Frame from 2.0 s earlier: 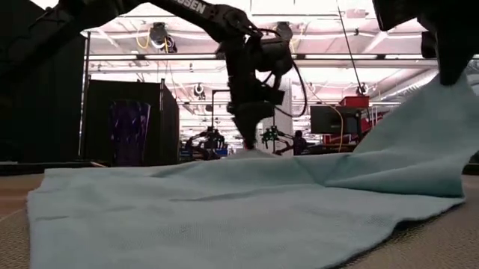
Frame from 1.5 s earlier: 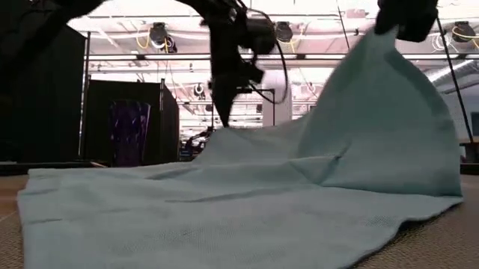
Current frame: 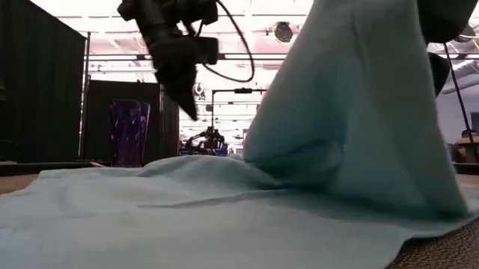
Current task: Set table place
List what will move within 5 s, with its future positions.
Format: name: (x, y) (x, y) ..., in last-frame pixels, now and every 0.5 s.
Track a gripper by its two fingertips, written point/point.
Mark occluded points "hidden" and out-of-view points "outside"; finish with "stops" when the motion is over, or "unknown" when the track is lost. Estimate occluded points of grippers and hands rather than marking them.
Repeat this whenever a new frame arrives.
light teal cloth napkin: (262, 178) (236, 208) (236, 208) (236, 208) (236, 208) (236, 208) (235, 208) (234, 208) (234, 207) (231, 205) (226, 195)
left gripper: (196, 120)/(192, 119) (222, 109)/(217, 107) (257, 101)/(251, 99) (295, 146)/(283, 145) (326, 135)/(307, 129) (302, 160)/(289, 155) (285, 169)/(278, 165) (280, 166)/(277, 164) (260, 150)/(258, 149) (214, 124)/(212, 123) (175, 73)/(173, 71)
right gripper: outside (301, 21)/(308, 12) outside outside (425, 19)/(431, 21) (430, 16)/(436, 18) (430, 17)/(435, 18) (427, 19)/(433, 20) stops

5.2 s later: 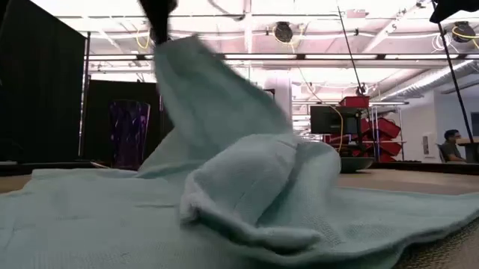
light teal cloth napkin: (223, 188) (213, 204) (213, 207) (213, 208) (213, 209) (213, 209) (213, 209) (213, 209) (213, 209) (213, 209) (228, 212)
left gripper: (161, 46)/(159, 44) (96, 114)/(93, 113) (70, 139)/(67, 137) (76, 139)/(80, 136) (71, 127)/(87, 121) (120, 58)/(136, 50) (120, 103)/(133, 93) (121, 148)/(130, 137) (124, 174)/(132, 162) (131, 173)/(139, 161) (148, 162)/(157, 151)
right gripper: (430, 21)/(436, 22) (417, 11)/(423, 14) (374, 8)/(380, 12) (328, 16)/(333, 28) (315, 21)/(316, 48) (337, 48)/(335, 73) (350, 99)/(356, 119) (362, 151)/(377, 165) (374, 184)/(394, 195) (385, 189)/(407, 200) (408, 69)/(433, 133)

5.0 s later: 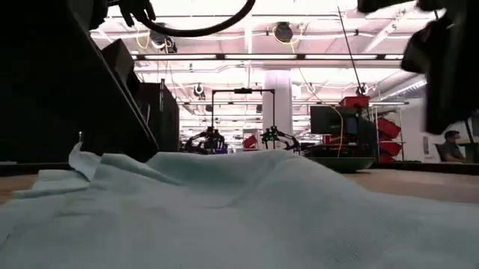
light teal cloth napkin: (228, 212) (228, 212) (228, 212) (228, 212) (231, 212) (239, 211) (246, 198) (249, 184) (244, 178) (236, 175) (237, 175)
left gripper: (148, 162)/(157, 151) (137, 162)/(147, 150) (132, 162)/(142, 150) (125, 161)/(136, 149) (123, 158)/(134, 146) (131, 151)/(142, 139) (215, 95)/(225, 74) (298, 79)/(315, 43) (367, 95)/(397, 62) (380, 120)/(418, 102) (384, 119)/(430, 98)
right gripper: (408, 69)/(433, 133) outside outside outside outside (473, 155)/(478, 160) (372, 139)/(380, 139) (330, 129)/(336, 128) (315, 115)/(320, 115) (304, 113)/(308, 113) (303, 112)/(308, 112)

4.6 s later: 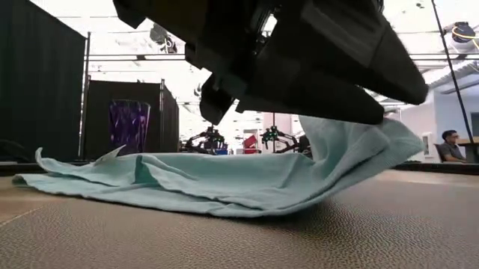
light teal cloth napkin: (236, 175) (237, 174) (239, 175) (242, 177) (240, 177) (232, 178) (227, 180) (209, 178) (203, 176) (221, 177) (228, 172)
left gripper: (382, 120)/(424, 100) (385, 118)/(432, 97) (386, 117)/(436, 95) (380, 114)/(427, 91) (370, 98)/(412, 79) (354, 132)/(391, 117) (343, 154)/(377, 144) (294, 167)/(341, 150) (258, 161)/(303, 142) (256, 126)/(275, 115) (270, 113)/(289, 102)
right gripper: (304, 113)/(308, 113) (303, 112)/(308, 112) (302, 112)/(307, 112) (301, 114)/(306, 114) (300, 114)/(305, 114) (303, 129)/(308, 129) (305, 141)/(310, 141) (299, 127)/(303, 127) (295, 117)/(299, 117) (295, 119)/(301, 119) (295, 100)/(300, 100)

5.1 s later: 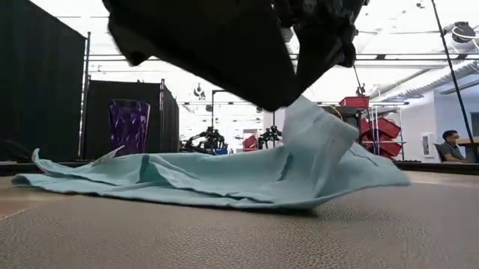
light teal cloth napkin: (228, 171) (228, 174) (224, 177) (222, 176) (221, 176) (221, 177) (219, 177) (221, 149) (188, 109) (172, 101) (196, 81)
gray-brown leather placemat: (262, 223) (262, 223) (262, 223) (264, 222) (265, 222) (267, 222) (270, 221) stops
left gripper: (273, 111)/(293, 100) (304, 155)/(379, 170) (345, 211)/(440, 245) (349, 209)/(403, 227) (393, 201)/(394, 200) (385, 212)/(396, 212) (368, 226)/(384, 233) (332, 102)/(343, 106) outside outside outside
right gripper: (295, 95)/(300, 95) (298, 124)/(303, 124) (298, 138)/(303, 138) (298, 138)/(303, 138) (298, 138)/(303, 138) (298, 141)/(303, 141) (298, 142)/(303, 142) (294, 97)/(299, 97) (287, 41)/(291, 43) (262, 30)/(267, 34) (257, 7)/(260, 9)

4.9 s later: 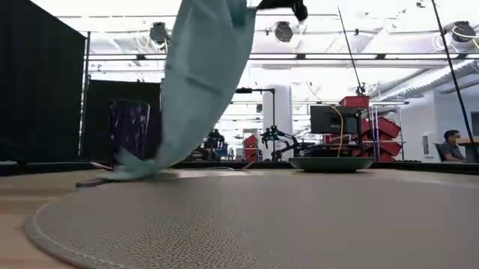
light teal cloth napkin: (196, 81) (196, 81) (226, 87) (215, 89) (216, 91) (237, 96) (258, 100) (271, 111) (270, 131) (271, 145) (272, 153)
left gripper: outside outside outside outside outside outside outside outside (234, 64)/(238, 61) (231, 98)/(235, 94) (229, 123)/(233, 120)
right gripper: (257, 7)/(260, 9) outside outside outside outside outside outside outside (306, 50)/(311, 52) (305, 73)/(309, 76) (305, 94)/(310, 96)

